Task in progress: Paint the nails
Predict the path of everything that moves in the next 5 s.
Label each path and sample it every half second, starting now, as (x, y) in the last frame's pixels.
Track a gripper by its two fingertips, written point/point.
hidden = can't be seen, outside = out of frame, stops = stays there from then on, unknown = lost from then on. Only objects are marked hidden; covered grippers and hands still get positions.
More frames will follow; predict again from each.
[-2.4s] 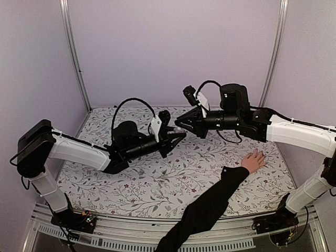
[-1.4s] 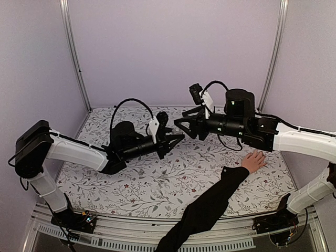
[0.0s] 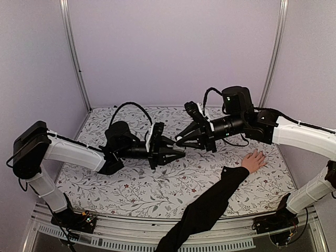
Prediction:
clear nail polish bottle: (178, 149) (178, 138) (177, 129) (176, 129) (179, 134) (183, 142) (183, 144) (181, 139) (180, 132) (177, 128) (177, 129)
white nail polish brush cap: (179, 140) (178, 130) (177, 121) (176, 120) (180, 126) (183, 134) (183, 135) (181, 130) (180, 123) (177, 119) (178, 120)
robot's left gripper: (185, 148)/(184, 153) (182, 137)/(184, 141) (179, 127)/(182, 130) (179, 125)/(182, 128) (184, 131)/(186, 135) (189, 144)/(188, 149) (189, 146)/(188, 151) (187, 139)/(188, 143) (183, 130)/(185, 133) (180, 125)/(183, 128) (181, 126)/(184, 129)
robot's right gripper: (177, 143)/(176, 140) (175, 132)/(176, 130) (173, 121)/(175, 119) (174, 119)/(176, 118) (177, 122)/(185, 115) (181, 139)/(182, 128) (179, 142)/(179, 139) (177, 134)/(177, 132) (175, 126)/(176, 124) (173, 120)/(176, 118) (171, 122)/(178, 118)

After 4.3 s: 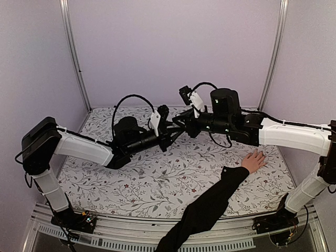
clear nail polish bottle: (177, 128) (176, 128) (180, 132) (183, 141) (184, 144) (182, 136) (179, 128) (179, 128) (181, 132) (184, 137) (184, 140)
white nail polish brush cap: (178, 119) (176, 119) (180, 124) (183, 132) (183, 135) (182, 127) (179, 119) (180, 119) (182, 123) (185, 128) (184, 131)
robot's left gripper: (181, 125)/(184, 128) (180, 125)/(183, 128) (184, 130)/(186, 134) (189, 141)/(189, 146) (189, 144)/(189, 149) (187, 136)/(188, 140) (182, 126)/(185, 130) (183, 125)/(185, 129) (187, 133)/(188, 137) (188, 136)/(189, 141) (189, 141)/(189, 145)
robot's right gripper: (173, 120)/(175, 118) (173, 119)/(175, 118) (175, 124)/(184, 113) (178, 139)/(180, 128) (177, 138)/(177, 135) (175, 129)/(176, 126) (173, 118)/(174, 116) (172, 123)/(179, 117) (180, 129)/(185, 120) (181, 133)/(183, 126) (180, 135)/(180, 133)

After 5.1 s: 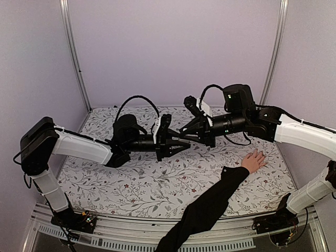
clear nail polish bottle: (184, 141) (182, 133) (180, 129) (181, 133) (182, 137) (182, 138) (182, 138) (185, 134) (189, 130) (186, 135) (182, 142)
white nail polish brush cap: (184, 131) (182, 124) (180, 120) (181, 124) (183, 128) (183, 129) (183, 129) (186, 126) (190, 122) (187, 127) (182, 136)
robot's left gripper: (189, 141)/(189, 145) (186, 132)/(188, 136) (184, 127)/(186, 131) (184, 134)/(186, 137) (186, 138)/(187, 142) (186, 138)/(187, 143) (186, 137)/(187, 143) (182, 128)/(187, 145) (169, 123)/(178, 141) (153, 116)/(167, 129) (149, 116)/(164, 128)
robot's right gripper: (180, 135)/(180, 133) (178, 126)/(179, 124) (177, 121)/(179, 119) (178, 121)/(185, 114) (180, 132)/(183, 125) (181, 134)/(181, 132) (181, 134)/(181, 131) (181, 132)/(182, 129) (189, 115)/(191, 113) (184, 127)/(186, 125) (180, 137)/(182, 136)

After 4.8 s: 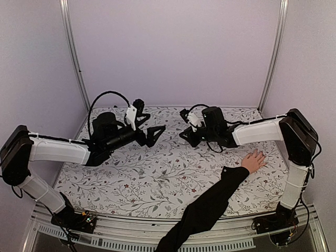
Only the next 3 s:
clear nail polish bottle: (183, 141) (181, 145) (180, 147) stops
white nail polish brush cap: (183, 134) (181, 139) (180, 141) stops
robot's left gripper: (150, 116)/(164, 128) (149, 116)/(164, 128) (149, 116)/(164, 128) (149, 117)/(164, 128) (149, 118)/(164, 128) (139, 105)/(157, 109) (124, 114)/(142, 115)
robot's right gripper: (181, 134)/(183, 133) (180, 141)/(182, 139) (178, 141)/(180, 139) (177, 144)/(180, 141) (172, 138)/(184, 127) (194, 108)/(209, 101) (223, 116)/(239, 114)

